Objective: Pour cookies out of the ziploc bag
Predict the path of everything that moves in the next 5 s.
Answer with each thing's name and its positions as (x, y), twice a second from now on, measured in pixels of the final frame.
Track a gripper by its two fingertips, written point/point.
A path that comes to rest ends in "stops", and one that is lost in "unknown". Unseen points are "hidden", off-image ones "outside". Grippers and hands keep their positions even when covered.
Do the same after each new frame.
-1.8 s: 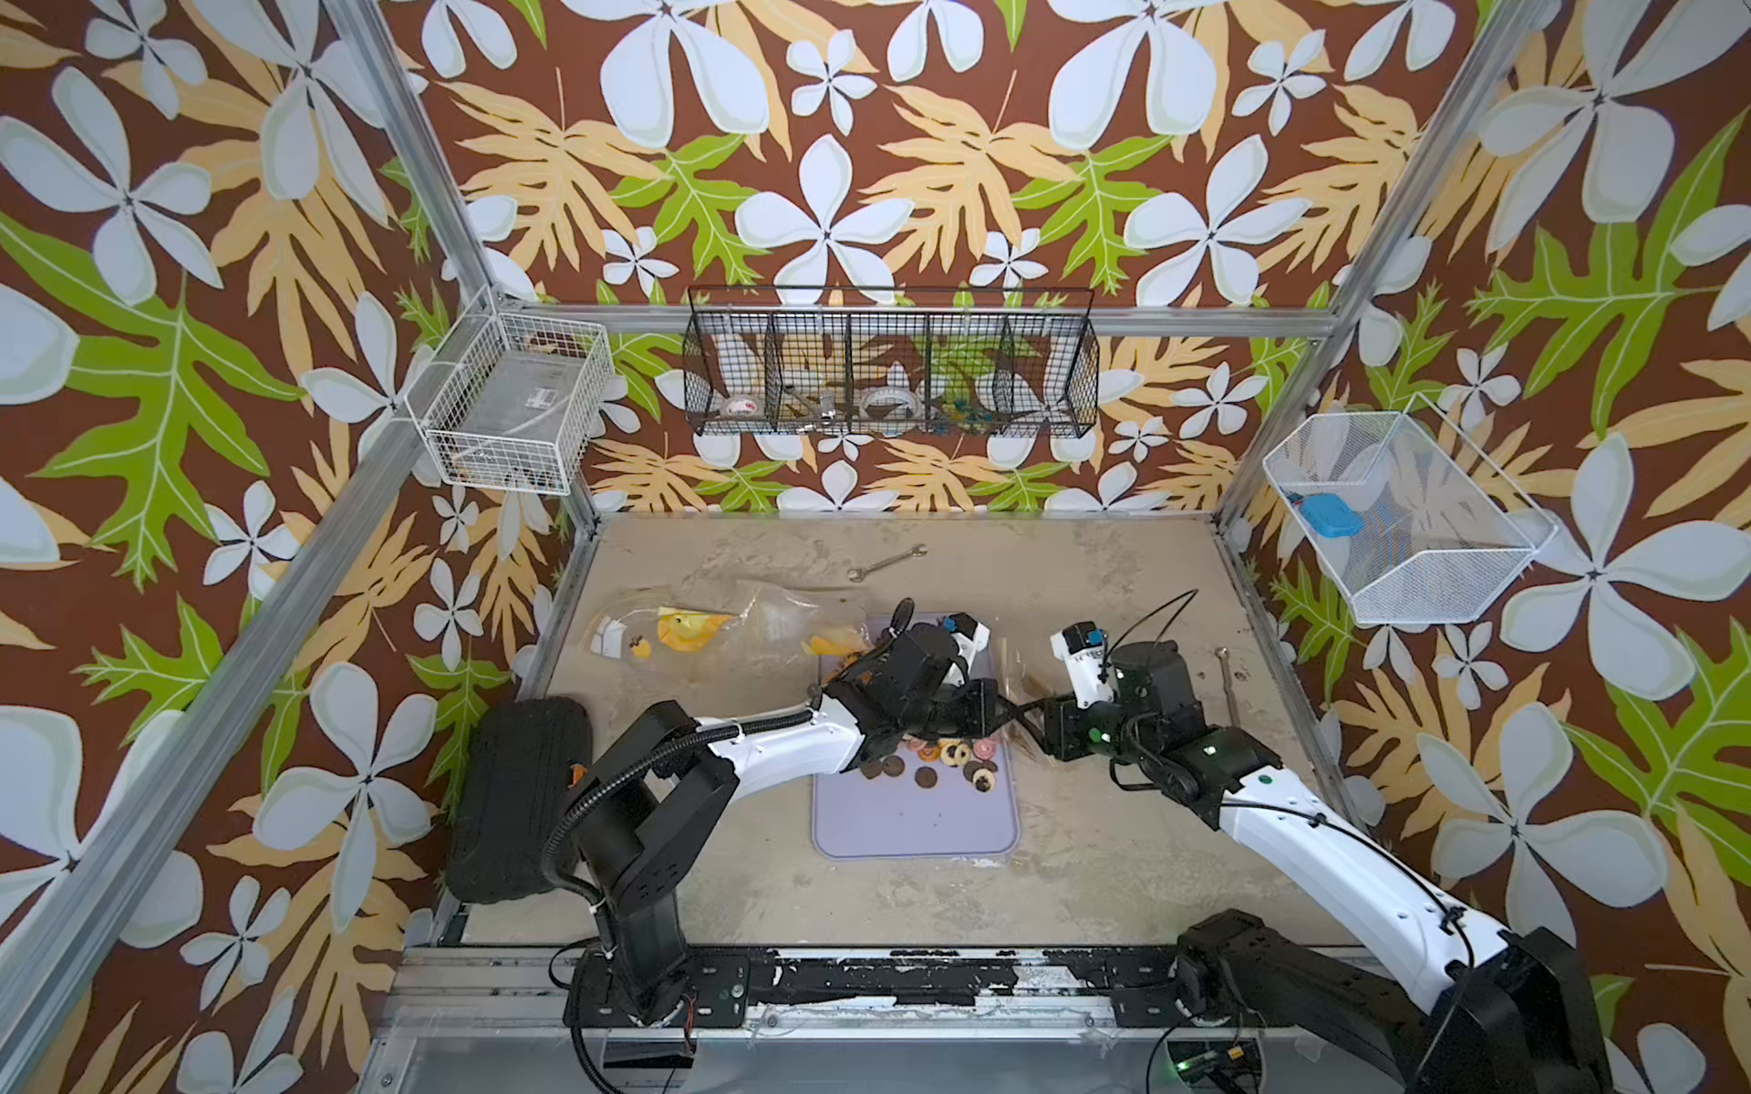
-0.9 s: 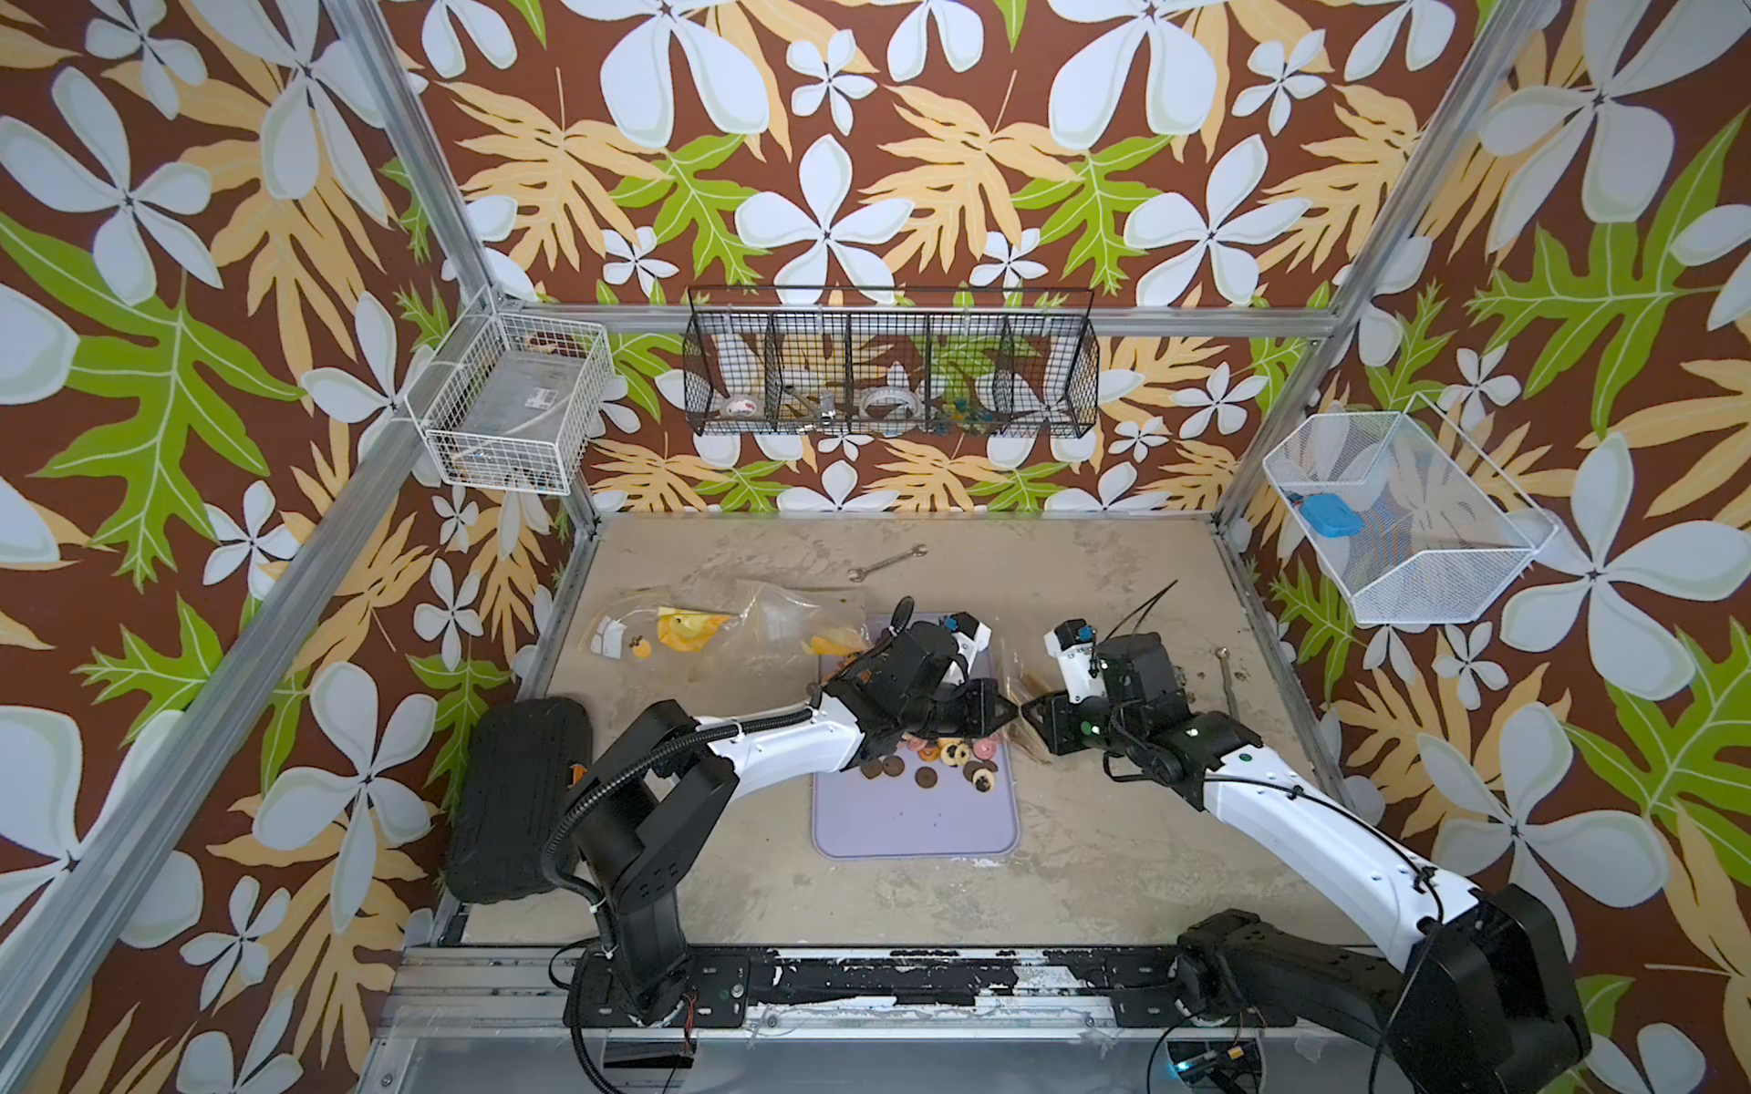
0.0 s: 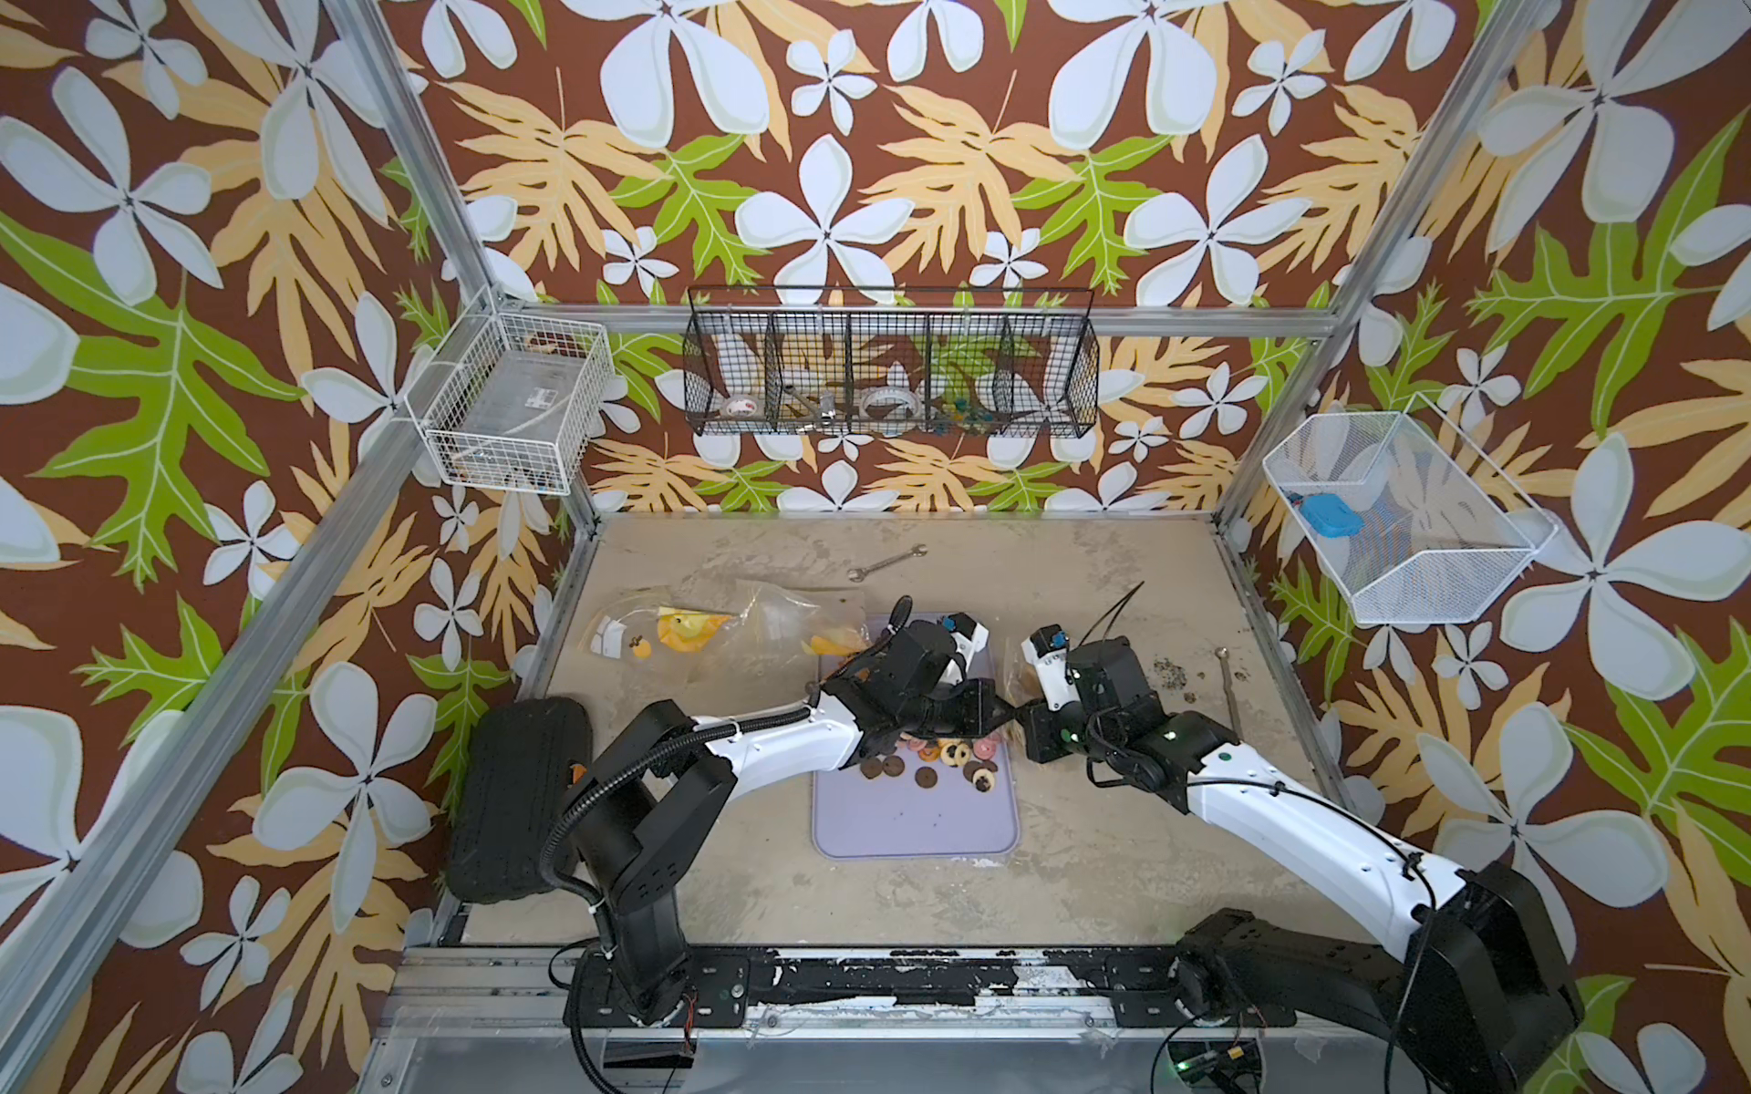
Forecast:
robot's left gripper: (1013, 714)/(1015, 714) (1012, 714)/(1013, 714) (1016, 711)/(1017, 711) (1047, 684)/(1048, 684) (1038, 688)/(1040, 688) (1013, 693)/(1014, 693) (1004, 700)/(1005, 700) (983, 666)/(1025, 669) (1017, 629)/(1075, 662) (1053, 670)/(1110, 715) (1052, 695)/(1105, 745)
robot's right gripper: (1017, 714)/(1020, 713) (1033, 695)/(1035, 695) (1078, 671)/(1080, 671) (1090, 653)/(1127, 654) (1040, 674)/(1108, 669) (1076, 675)/(1134, 668) (1101, 671)/(1162, 667) (1073, 658)/(1143, 658) (1118, 675)/(1186, 698) (1161, 695)/(1197, 711) (1127, 696)/(1194, 723)

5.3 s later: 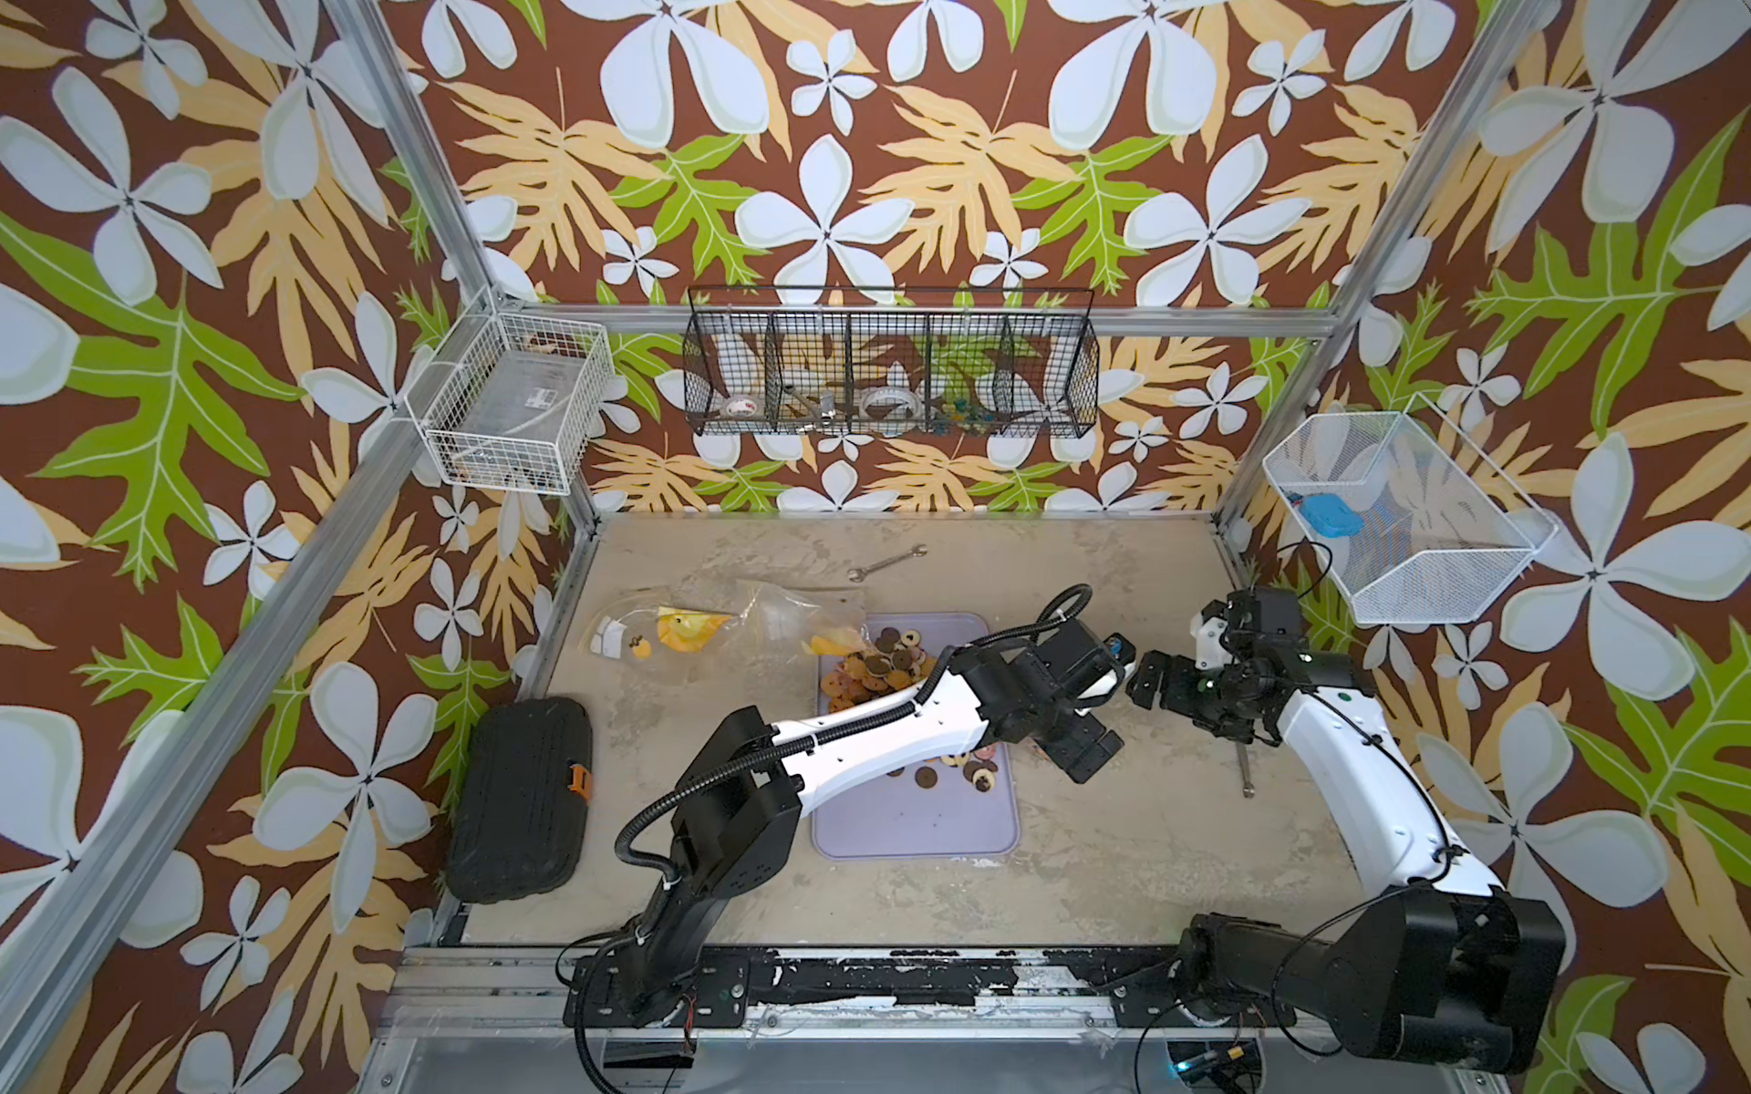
clear ziploc bag of cookies: hidden hidden (1040, 714) (1055, 724) (1038, 743) (1039, 744) (1045, 741) (1037, 767) (1019, 733) stops
robot's left gripper: (1058, 705)/(1108, 756) (1073, 740)/(1078, 746) (1062, 731)/(1064, 733) (1094, 693)/(1095, 695) (1016, 707)/(1018, 708) (1039, 685)/(1040, 685) (1046, 708)/(1047, 709) (999, 733)/(1001, 733) (1034, 694)/(1036, 695) (1045, 689)/(1046, 689) (1049, 685)/(1050, 685)
robot's right gripper: (1128, 689)/(1195, 714) (1136, 681)/(1203, 707) (1128, 684)/(1186, 712) (1136, 695)/(1194, 727) (1125, 709)/(1178, 743) (1109, 699)/(1153, 733) (1109, 710)/(1155, 745) (1094, 717)/(1133, 750) (1075, 757)/(1110, 786) (1064, 748)/(1095, 777) (1058, 739)/(1087, 769)

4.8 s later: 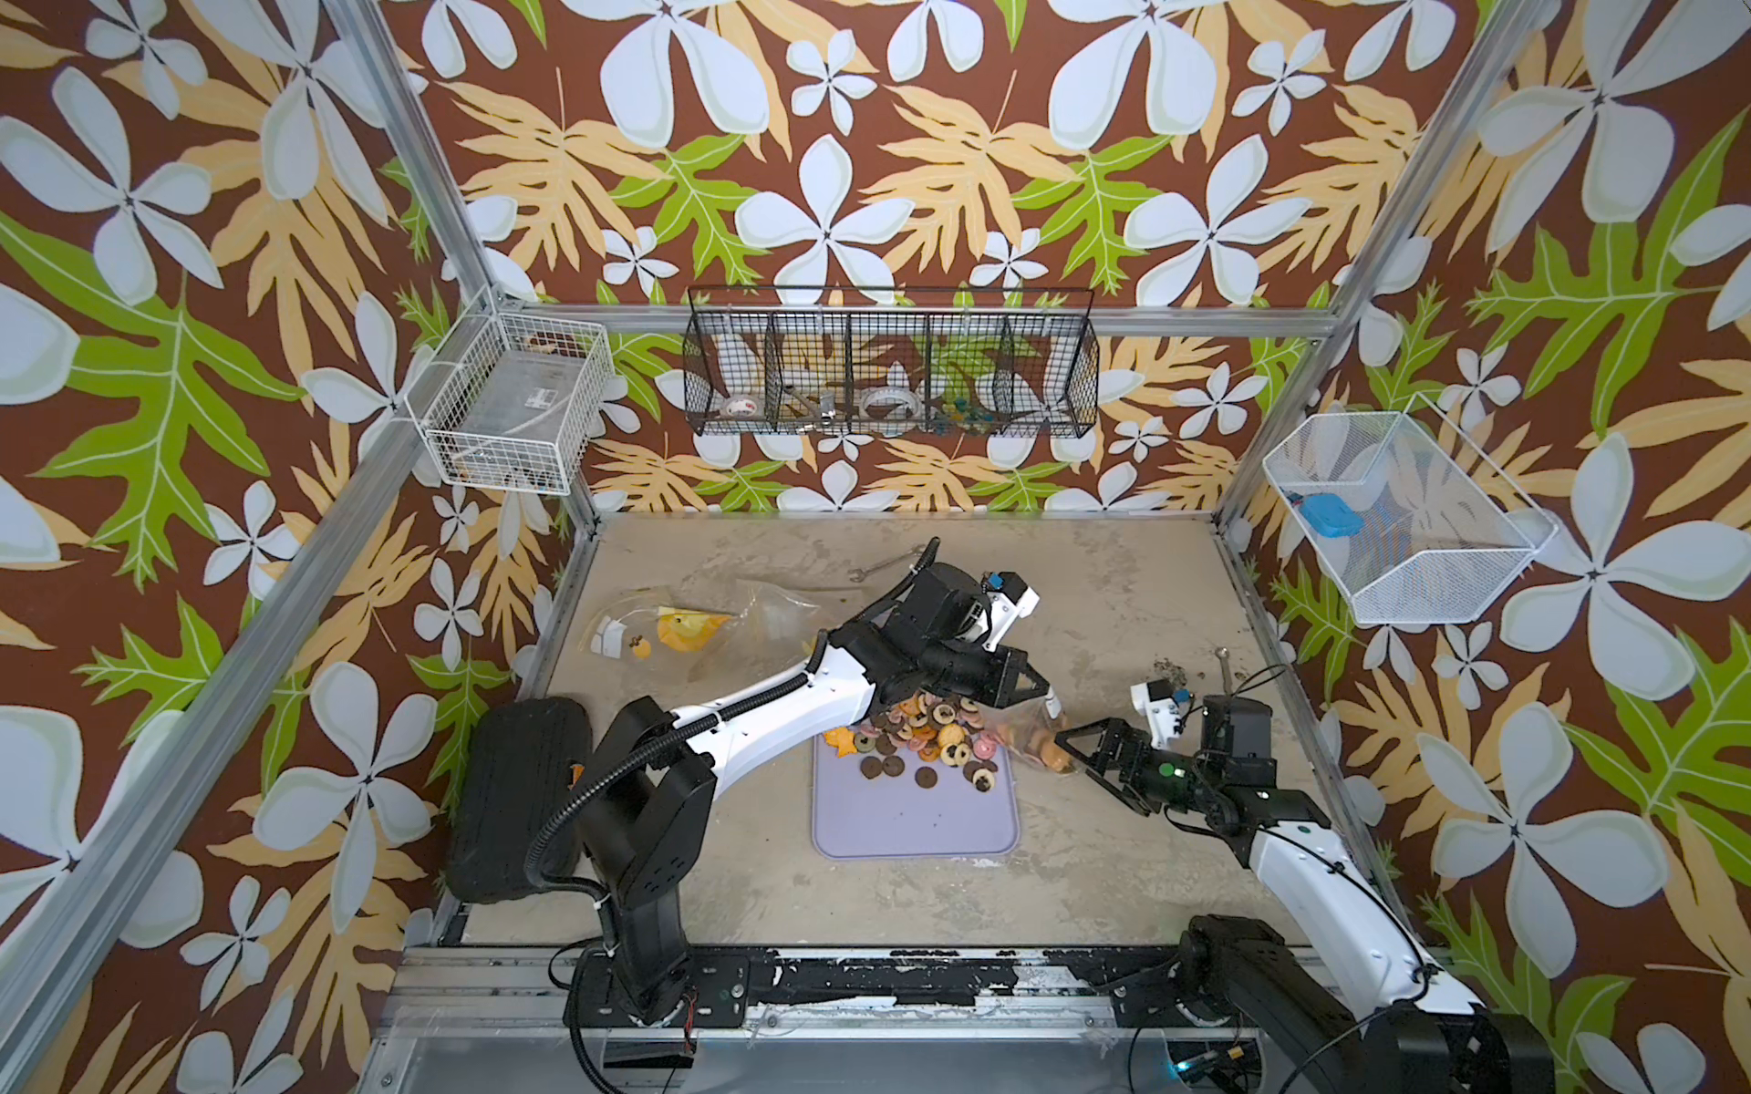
clear ziploc bag of cookies: (1026, 728) (1032, 719) (1020, 719) (1008, 719) (996, 719) (980, 711) (972, 705) stops
robot's left gripper: (1046, 688)/(1047, 688) (1074, 676)/(1075, 677) (1006, 707)/(1007, 707) (983, 700)/(984, 700) (972, 696)/(972, 696) (943, 692)/(944, 692) (938, 682)/(939, 682) stops
robot's right gripper: (1057, 738)/(1086, 769) (1063, 739)/(1093, 768) (1064, 734)/(1093, 762) (1067, 728)/(1106, 754) (1026, 727)/(1060, 750) (1014, 713)/(1057, 732) (1005, 685)/(1042, 701) (1051, 698)/(1084, 711) (1029, 711)/(1042, 717) (1040, 696)/(1041, 697) (1033, 673)/(1035, 673)

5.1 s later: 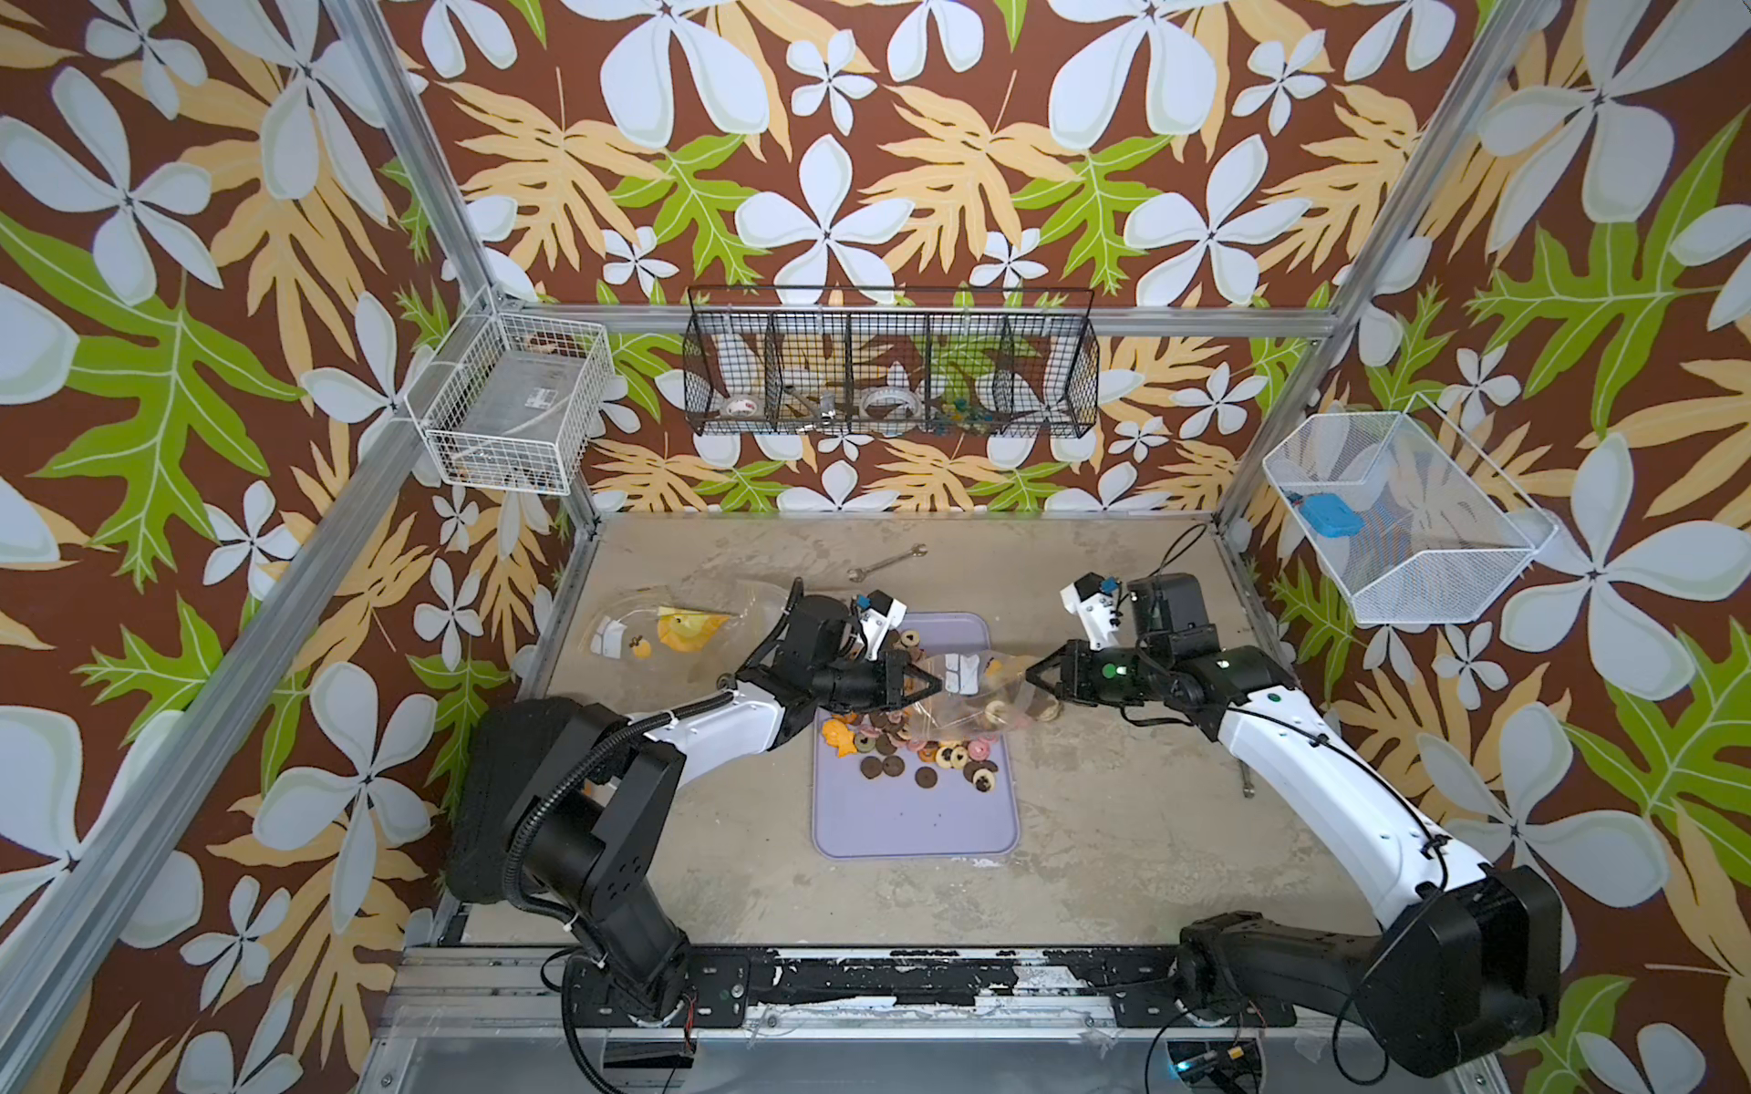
clear ziploc bag of cookies: (974, 692) (944, 695) (929, 689) (922, 690) (922, 692) (926, 688) (933, 680) (932, 680) (930, 685) (926, 697) (923, 705)
robot's left gripper: (938, 685)/(939, 685) (907, 691)/(908, 690) (891, 686)/(892, 686) (887, 687)/(888, 686) (888, 689)/(888, 689) (891, 689)/(892, 689) (896, 688)/(897, 687) (900, 685)/(900, 684) (905, 687)/(905, 686) (881, 704)/(906, 690) (842, 692)/(888, 684)
robot's right gripper: (1025, 675)/(1027, 675) (995, 674)/(997, 674) (975, 660)/(976, 660) (963, 662)/(964, 661) (961, 661)/(963, 660) (968, 651)/(970, 651) (970, 653)/(971, 652) (974, 643)/(976, 643) (964, 639)/(966, 638) (947, 673)/(950, 672) (931, 672)/(933, 671)

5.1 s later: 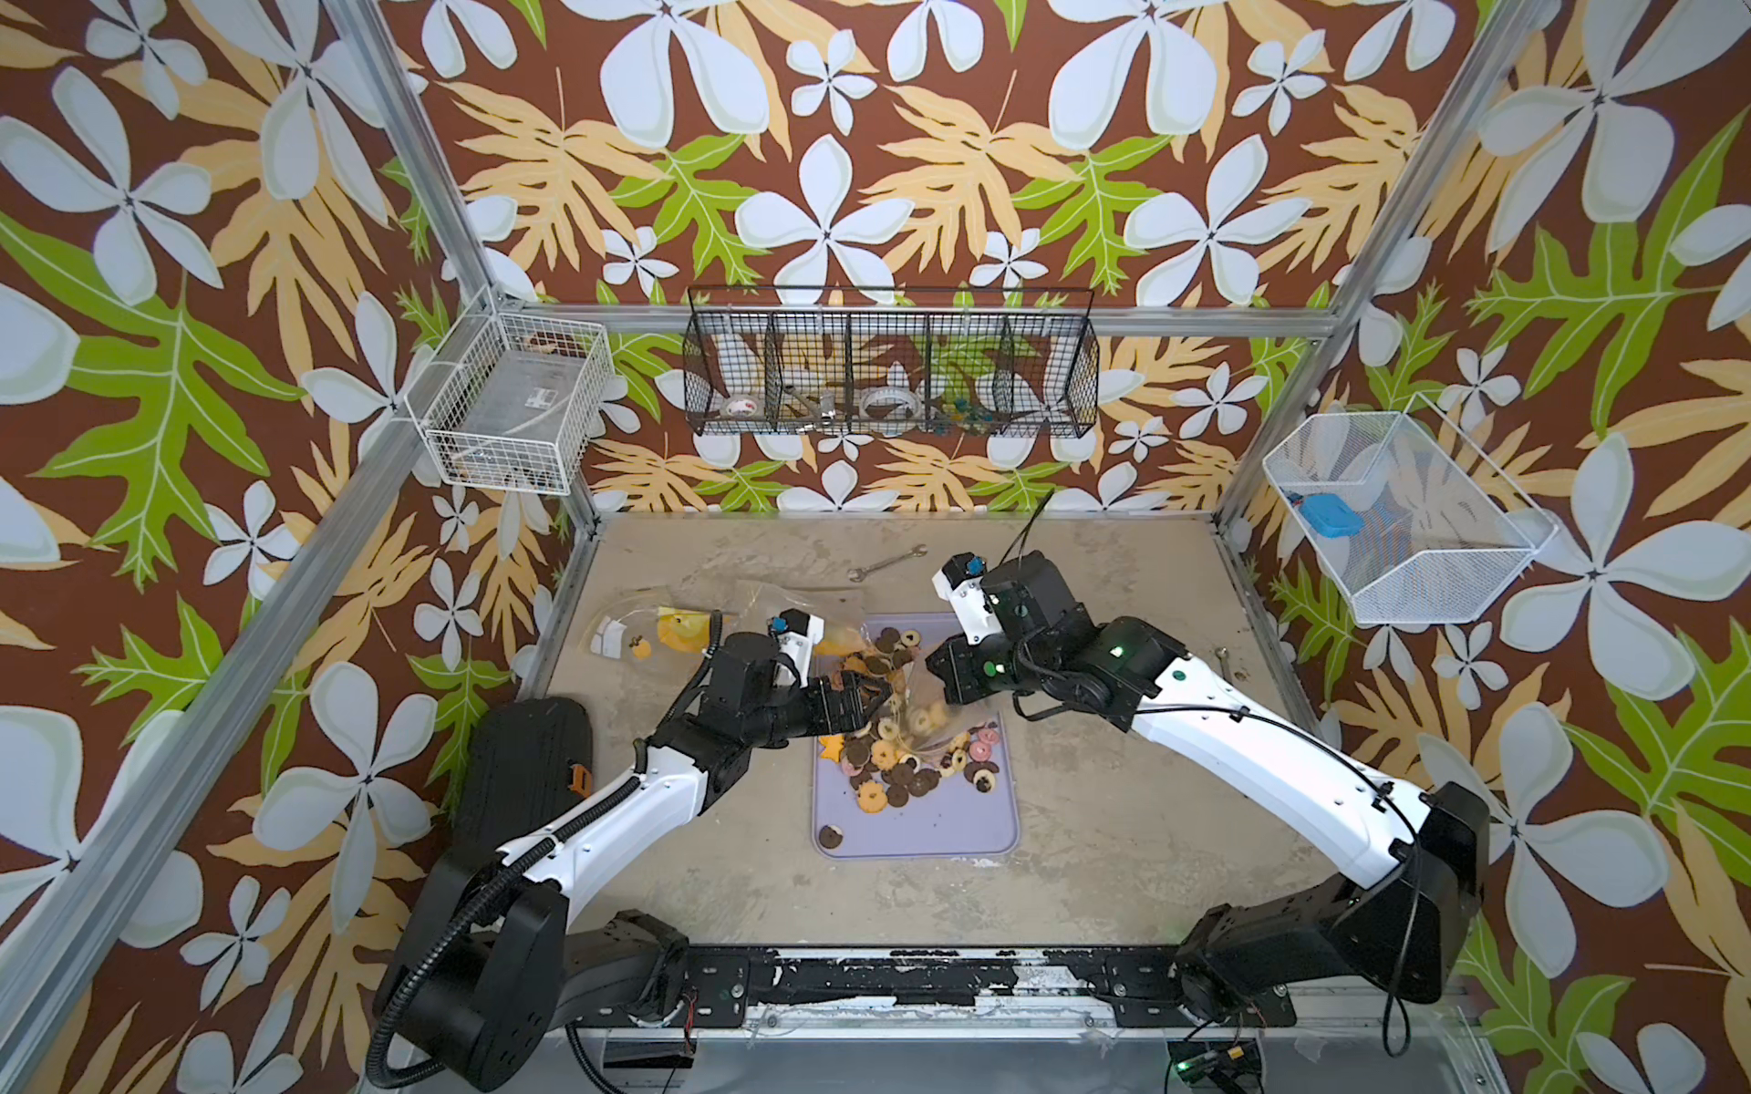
clear ziploc bag of cookies: (922, 706) (930, 708) (924, 730) (909, 747) (898, 737) (895, 720) (899, 726) (901, 717) (905, 708) (934, 718) (927, 710)
robot's left gripper: (841, 695)/(888, 688) (851, 697)/(896, 687) (837, 691)/(883, 680) (819, 684)/(867, 672) stops
robot's right gripper: (926, 665)/(928, 664) (923, 678)/(925, 677) (907, 723)/(909, 722) (904, 729)/(906, 728) (906, 711)/(907, 710) (901, 699)/(903, 698) (905, 680)/(907, 679) (923, 665)/(925, 664) (934, 644)/(935, 643) (931, 688)/(933, 688) (930, 692)/(932, 691)

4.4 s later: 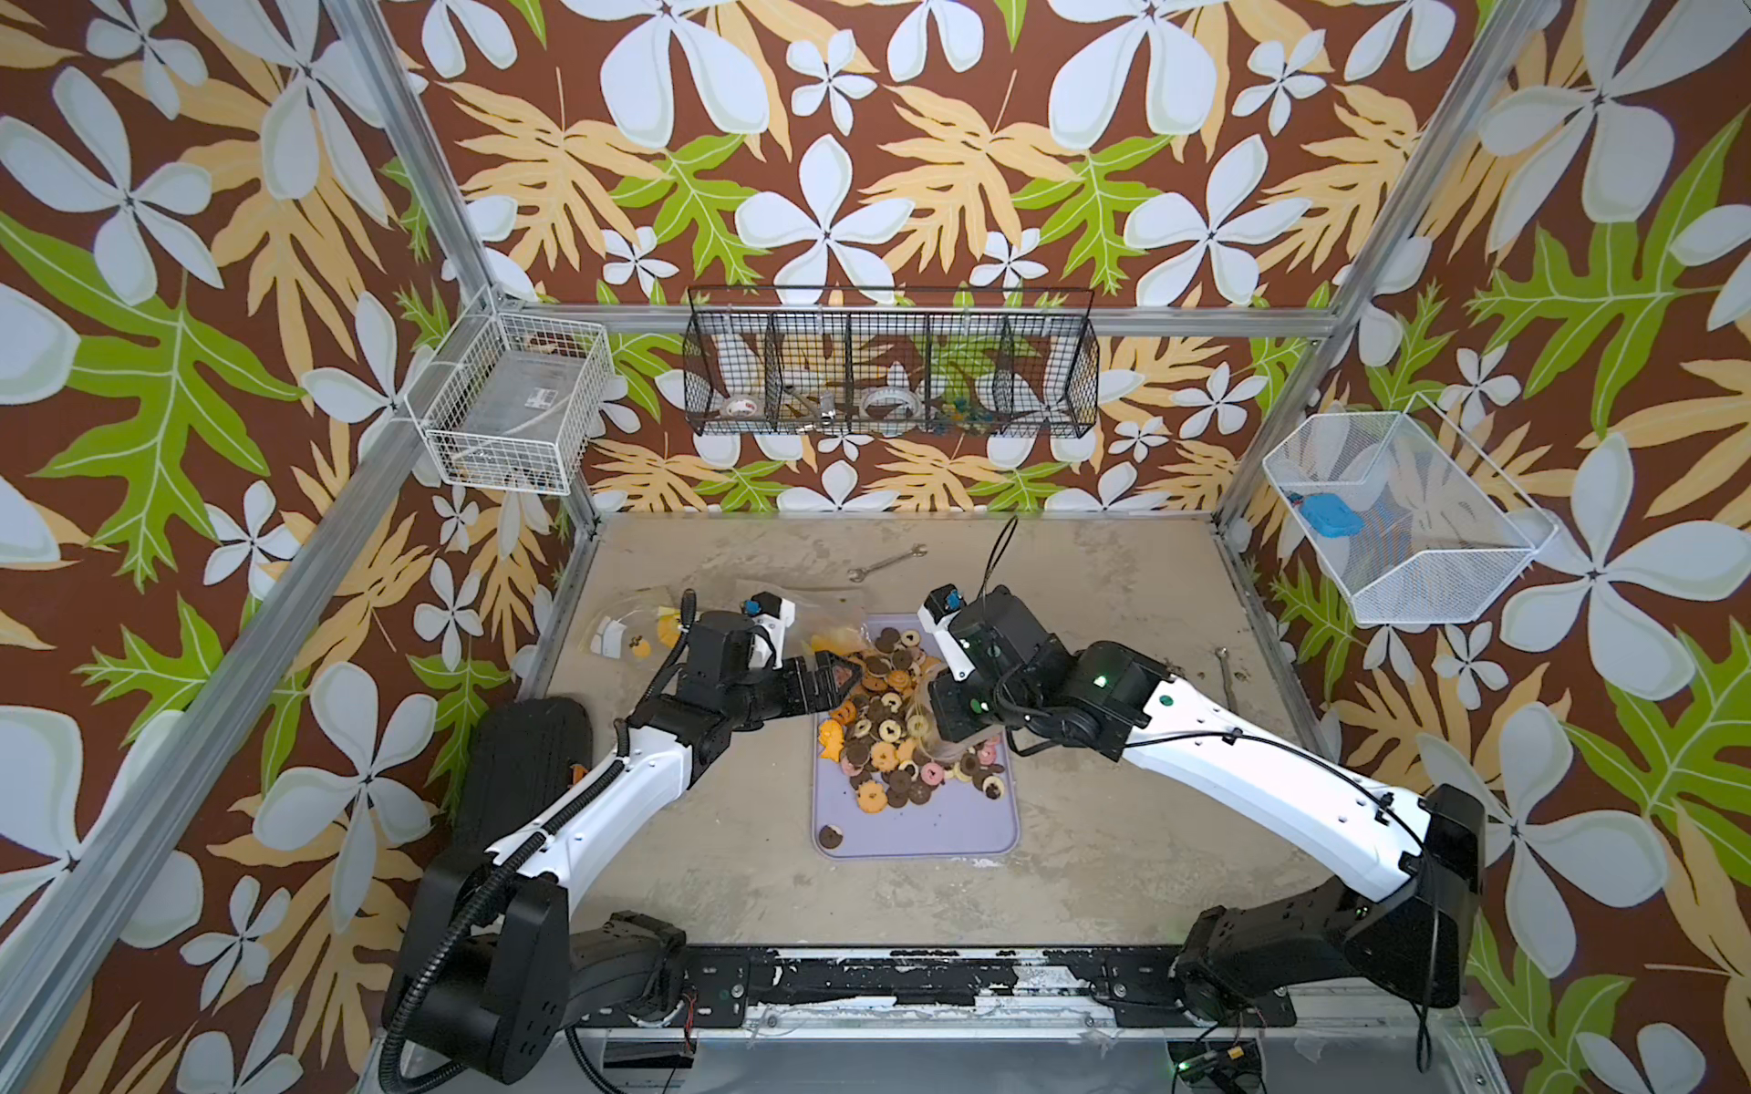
clear ziploc bag of cookies: (936, 719) (928, 712) (921, 704) (917, 707) (932, 690) (999, 612) (1081, 647) (1117, 691) (1117, 663) (1114, 627) (1108, 635)
robot's left gripper: (810, 681)/(859, 671) (807, 682)/(857, 672) (806, 680)/(856, 671) (805, 681)/(855, 671) (805, 681)/(855, 671) (802, 672)/(853, 664) (792, 670)/(846, 667) (794, 682)/(847, 677) (793, 679)/(847, 674) (791, 675)/(845, 669) (691, 652)/(755, 628)
robot's right gripper: (931, 691)/(933, 691) (931, 681)/(933, 680) (935, 680)/(936, 679) (924, 695)/(925, 694) (929, 681)/(931, 681) (1089, 560)/(1091, 561) (1120, 600)/(1121, 601) (1111, 726)/(1112, 727) (1109, 711)/(1111, 713) (1093, 664)/(1137, 694) (1160, 660)/(1224, 691)

